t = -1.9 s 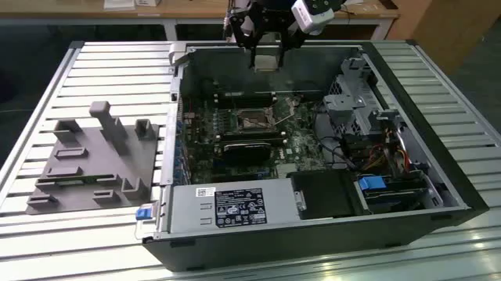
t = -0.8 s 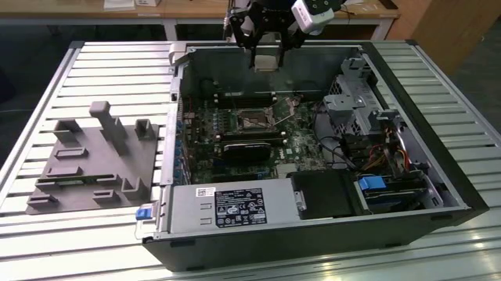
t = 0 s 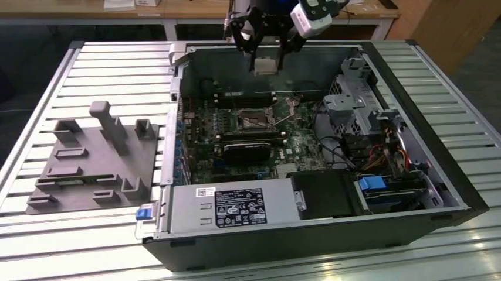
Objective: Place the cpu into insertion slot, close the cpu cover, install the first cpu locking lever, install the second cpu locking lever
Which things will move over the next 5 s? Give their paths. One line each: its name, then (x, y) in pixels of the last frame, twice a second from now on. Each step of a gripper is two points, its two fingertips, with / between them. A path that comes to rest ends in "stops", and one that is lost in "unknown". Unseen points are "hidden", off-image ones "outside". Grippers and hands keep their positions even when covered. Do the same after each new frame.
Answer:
silver CPU chip: (265, 66) (265, 69) (265, 72) (264, 75) (264, 78) (263, 81) (263, 83) (263, 84) (262, 87) (262, 89) (262, 91)
gripper: (276, 74)/(254, 73) (276, 76)/(254, 76) (276, 78)/(254, 78) (275, 80)/(254, 81) (274, 83)/(253, 84) (273, 87)/(252, 87) (273, 88)/(252, 88) (273, 89)/(252, 90) (272, 91)/(252, 92) stops

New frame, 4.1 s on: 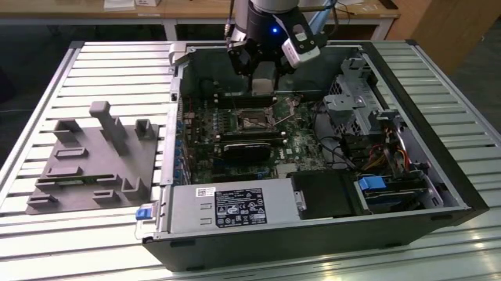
silver CPU chip: (262, 87) (262, 89) (262, 91) (262, 93) (261, 95) stops
gripper: (272, 92)/(252, 92) (272, 93)/(252, 93) (272, 95)/(251, 96) (271, 97)/(251, 97) (271, 99)/(251, 99) (270, 101)/(251, 101) (271, 102)/(251, 101) (271, 103)/(252, 101) stops

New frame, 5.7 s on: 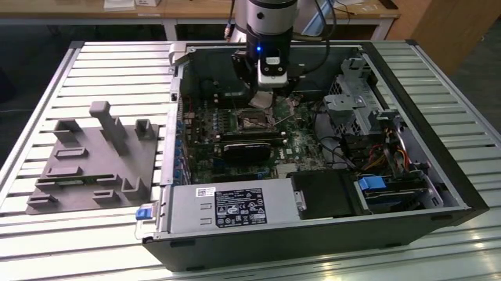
gripper: (273, 108)/(255, 101) (273, 109)/(256, 100) (273, 110)/(257, 101) (273, 111)/(258, 101) (272, 112)/(259, 101) (272, 113)/(260, 101) (272, 115)/(261, 102) (271, 116)/(262, 102) (270, 117)/(263, 103) stops

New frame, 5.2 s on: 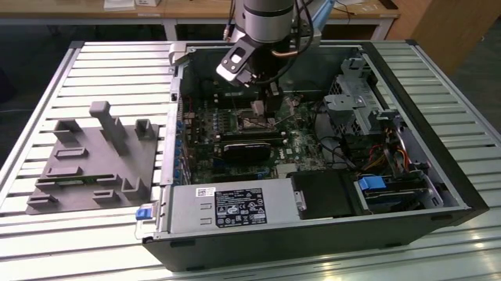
gripper: (268, 120)/(264, 105) (267, 121)/(263, 107) (267, 123)/(262, 108) (266, 122)/(262, 108) (265, 121)/(261, 107) (264, 122)/(261, 108) (263, 123)/(259, 109) stops

